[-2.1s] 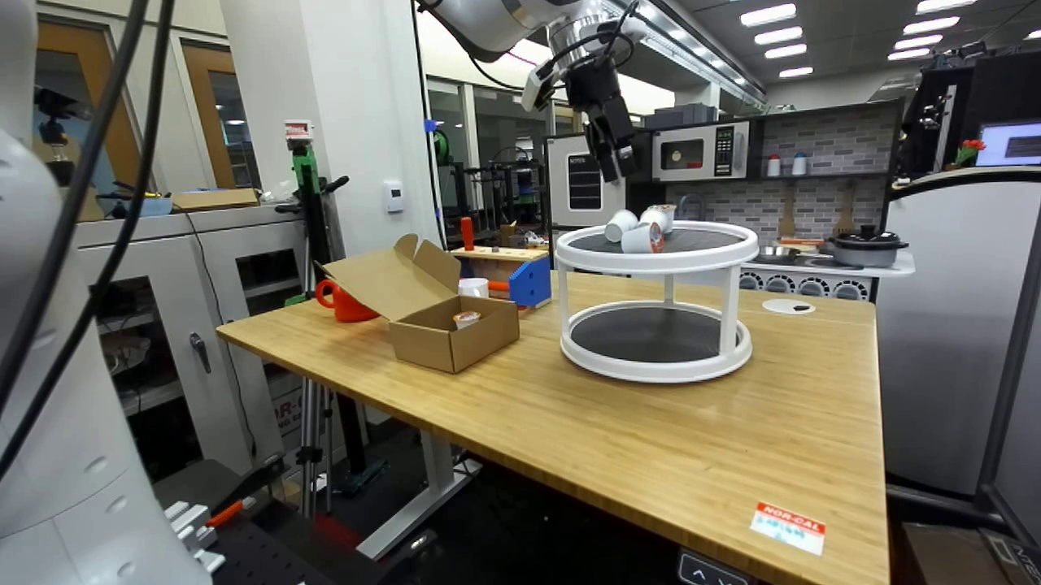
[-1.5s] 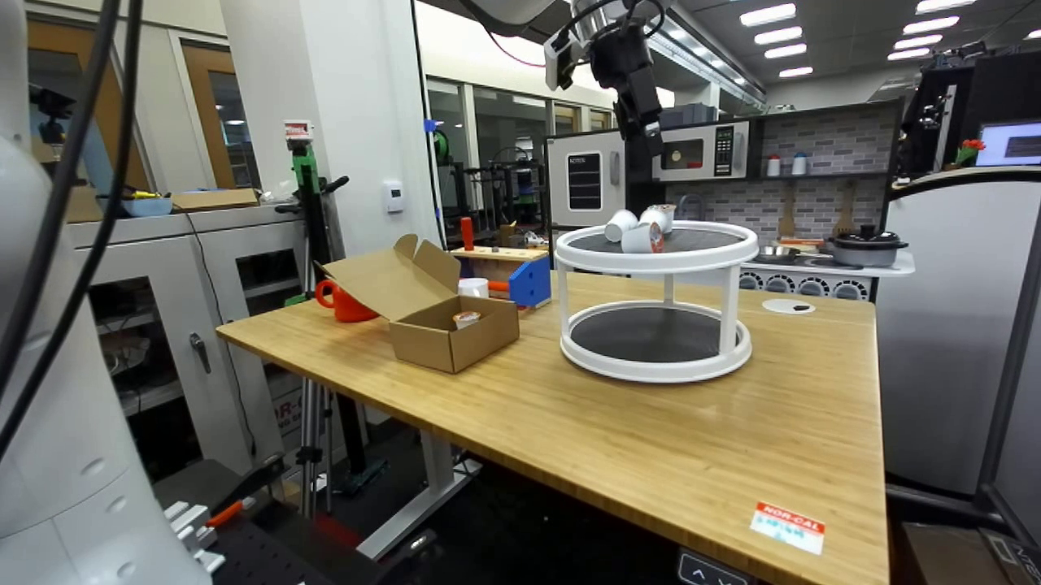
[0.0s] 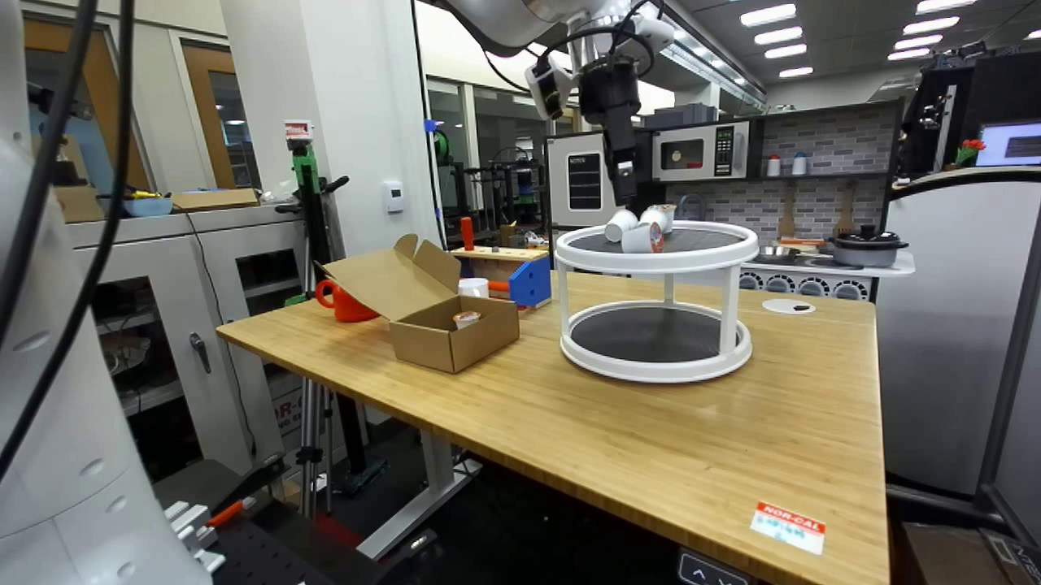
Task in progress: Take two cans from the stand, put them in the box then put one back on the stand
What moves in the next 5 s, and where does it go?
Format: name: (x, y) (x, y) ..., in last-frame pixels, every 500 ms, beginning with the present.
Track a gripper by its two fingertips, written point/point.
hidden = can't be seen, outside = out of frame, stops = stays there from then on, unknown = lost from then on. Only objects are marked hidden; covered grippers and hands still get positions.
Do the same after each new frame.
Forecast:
white coffee pod: (641, 239) (641, 239) (641, 239) (641, 239) (641, 239) (641, 239) (641, 239) (641, 239) (641, 239) (636, 230) (615, 196)
gripper: (630, 197)/(624, 206) (628, 230)/(623, 238) (631, 230)/(625, 238) (634, 230)/(628, 238) (651, 228)/(645, 236) (652, 226)/(645, 234) (650, 226)/(644, 235) (644, 235)/(639, 242) (639, 243)/(637, 246) (631, 231)/(629, 234) (639, 188)/(635, 193)

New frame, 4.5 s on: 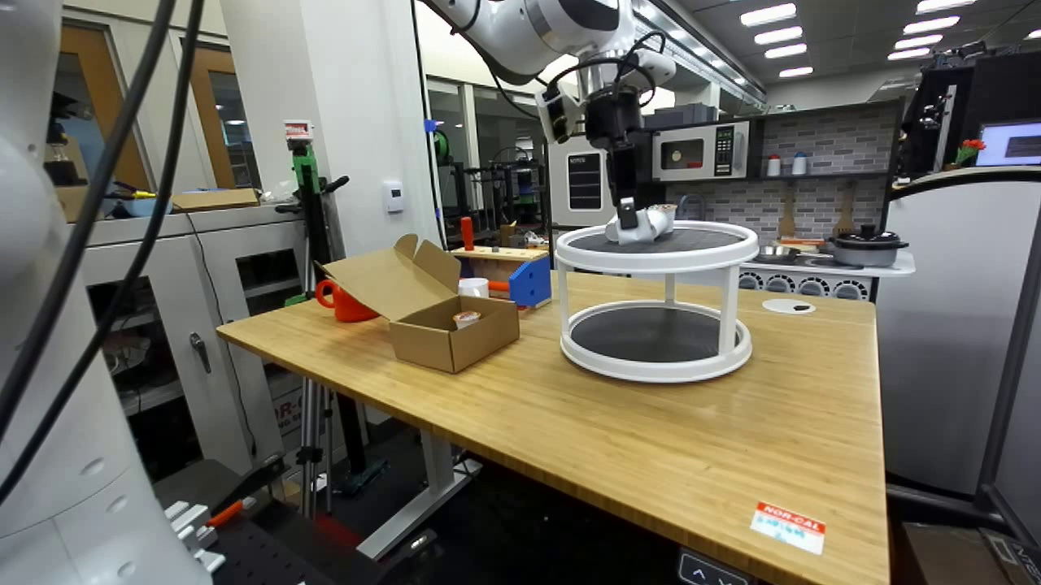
white coffee pod: (636, 229) (614, 193) (592, 158) (528, 169) (491, 179) (503, 182) (514, 186) (514, 186) (505, 183) stops
gripper: (631, 229)/(629, 232) (639, 185)/(634, 190) (590, 157)/(582, 163) (525, 171)/(514, 175) (495, 179)/(482, 182) (507, 190)/(494, 191) (514, 192)/(504, 193) (519, 188)/(509, 188) (506, 185)/(495, 184) stops

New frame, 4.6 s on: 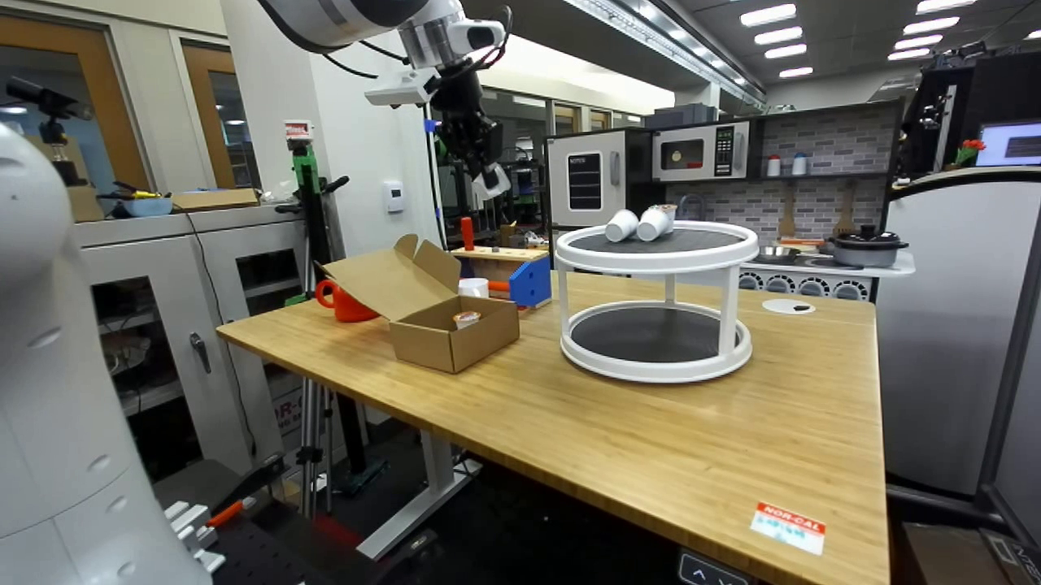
white coffee pod: (491, 182) (497, 183) (460, 192) (468, 202) (468, 230) (471, 256) (475, 264) (475, 269) (469, 275) (459, 286) (451, 298)
gripper: (493, 185)/(482, 184) (501, 184)/(491, 183) (462, 195)/(453, 192) (469, 205)/(460, 202) (466, 230)/(458, 227) (474, 262)/(465, 258) (469, 267)/(461, 263) (482, 272)/(472, 269) (470, 275)/(460, 272) (460, 289)/(451, 287) (450, 301)/(441, 298)

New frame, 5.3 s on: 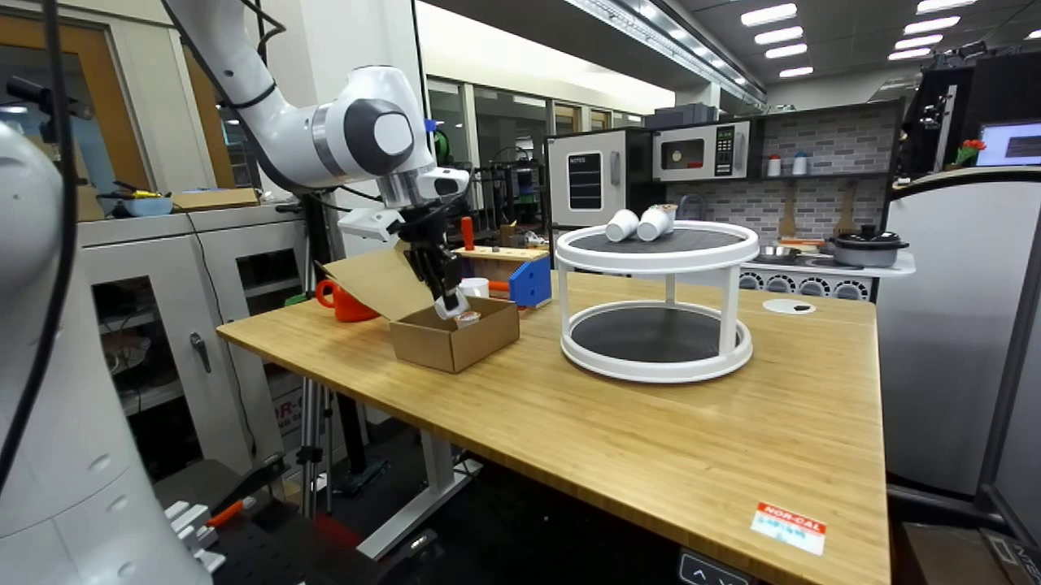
white coffee pod: (451, 304) (451, 309) (459, 315) (457, 320) (452, 325) (451, 340) stops
gripper: (452, 306)/(442, 303) (452, 311)/(443, 308) (460, 317)/(451, 314) (458, 321)/(449, 318) (455, 325)/(444, 322) (466, 309)/(441, 302) (483, 277)/(454, 270) (483, 278)/(454, 270) (470, 272)/(439, 266) (476, 275)/(444, 271) (479, 261)/(445, 262)

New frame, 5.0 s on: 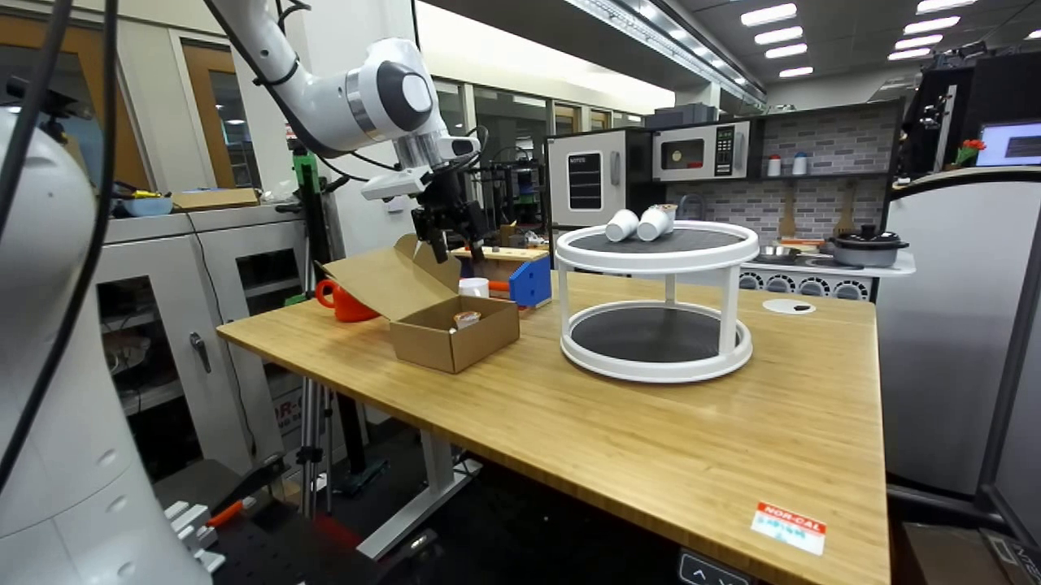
gripper: (479, 261)/(445, 262) (472, 279)/(436, 281) (463, 285)/(427, 286) (462, 290)/(424, 289) (483, 294)/(444, 293) (480, 301)/(442, 300) (479, 311)/(441, 309) (480, 313)/(441, 312) (480, 310)/(442, 309) (478, 315)/(439, 314) (473, 319)/(444, 319)

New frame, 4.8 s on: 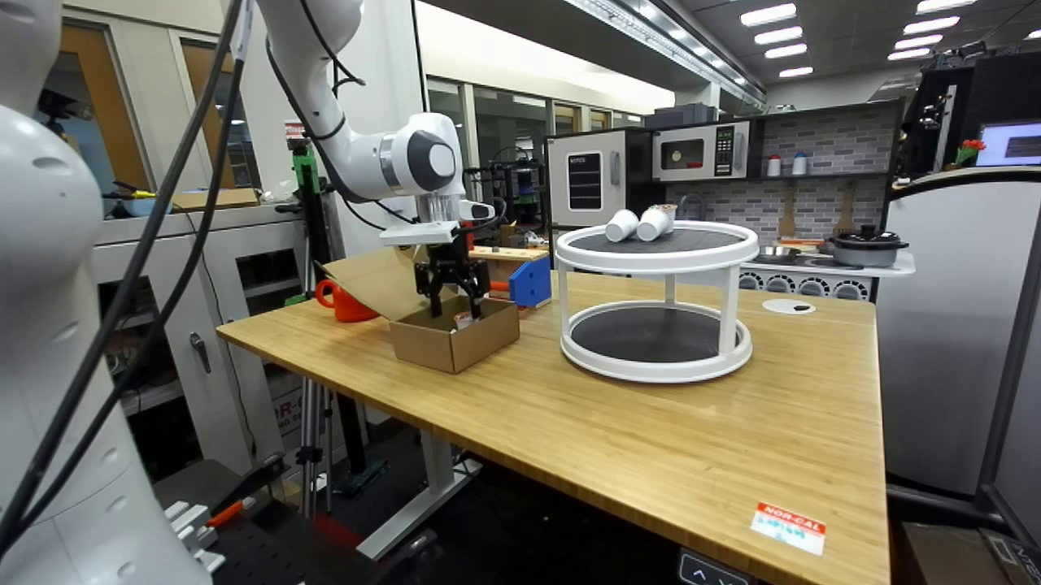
white coffee pod with reddish lid: (467, 325) (467, 323) (477, 320) (484, 315) (493, 307) (508, 279) (518, 244) (517, 195) (574, 188) (595, 192) (612, 221)
gripper: (476, 316)/(439, 316) (471, 318)/(454, 318) (468, 314)/(465, 314) (472, 312)/(470, 312) (485, 295)/(484, 295) (498, 266)/(496, 266) (513, 238)/(511, 238) (506, 184)/(504, 184) (562, 180)/(561, 180) (582, 183)/(581, 184) (607, 213)/(605, 213)

